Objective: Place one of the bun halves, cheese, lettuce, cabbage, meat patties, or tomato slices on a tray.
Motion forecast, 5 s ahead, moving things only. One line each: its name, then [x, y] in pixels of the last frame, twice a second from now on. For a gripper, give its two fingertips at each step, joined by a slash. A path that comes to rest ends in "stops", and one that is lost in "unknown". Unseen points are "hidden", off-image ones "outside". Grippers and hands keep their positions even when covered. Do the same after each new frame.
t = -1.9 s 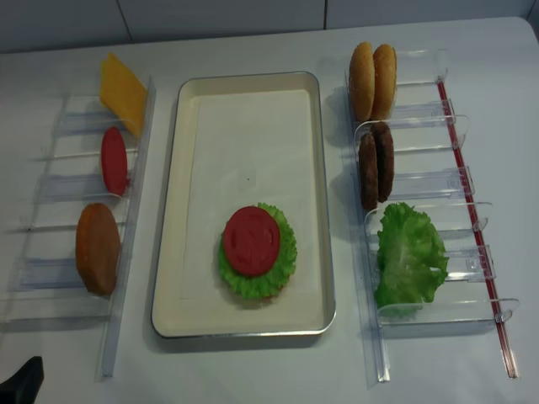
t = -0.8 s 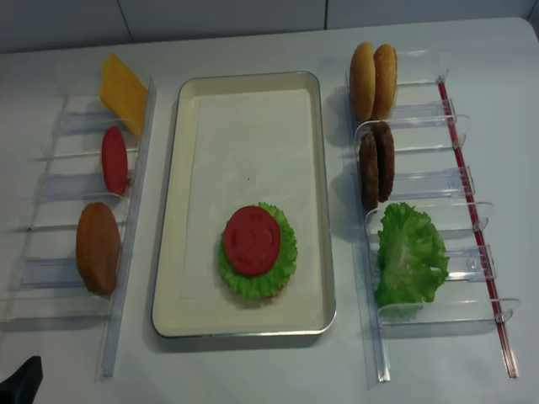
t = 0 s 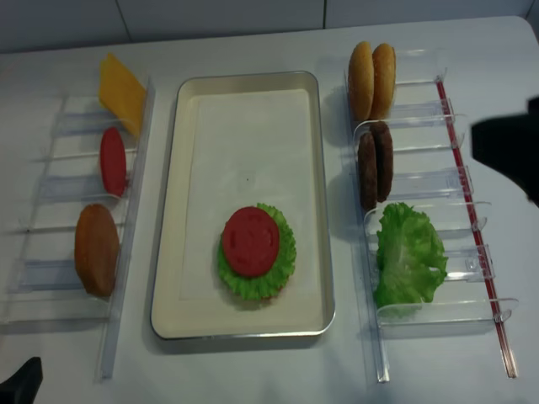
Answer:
brown meat patty: [368, 171] [368, 171] [368, 171] [368, 171] [368, 171] [368, 171] [366, 171] [367, 172] [370, 144] [351, 131] [292, 169]
right black gripper: [473, 138]/[477, 150] [377, 144]/[393, 151] [339, 135]/[367, 136] [345, 144]/[374, 144] [346, 157]/[375, 157] [346, 162]/[376, 162] [353, 164]/[374, 164] [358, 163]/[375, 163] [361, 129]/[379, 129] [340, 110]/[359, 115] [280, 145]/[298, 157]

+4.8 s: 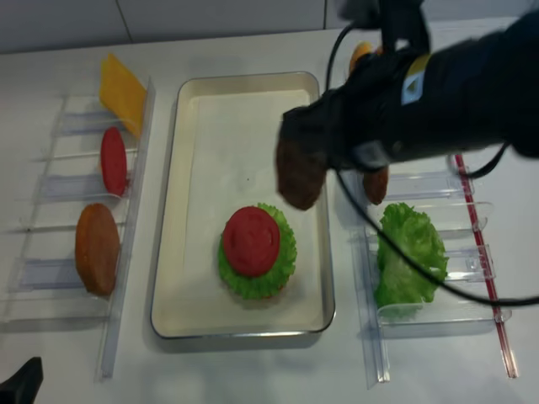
brown meat patty: [301, 166] [273, 177] [265, 196] [257, 214] [250, 229] [250, 231] [249, 233] [250, 236] [252, 239] stops
right black gripper: [286, 139]/[307, 150] [268, 159]/[282, 171] [263, 175]/[275, 187] [258, 192]/[269, 203] [254, 205]/[264, 216] [254, 207]/[264, 218] [254, 209]/[264, 220] [253, 210]/[266, 223] [260, 198]/[280, 212] [297, 150]/[315, 161] [334, 102]/[350, 109]

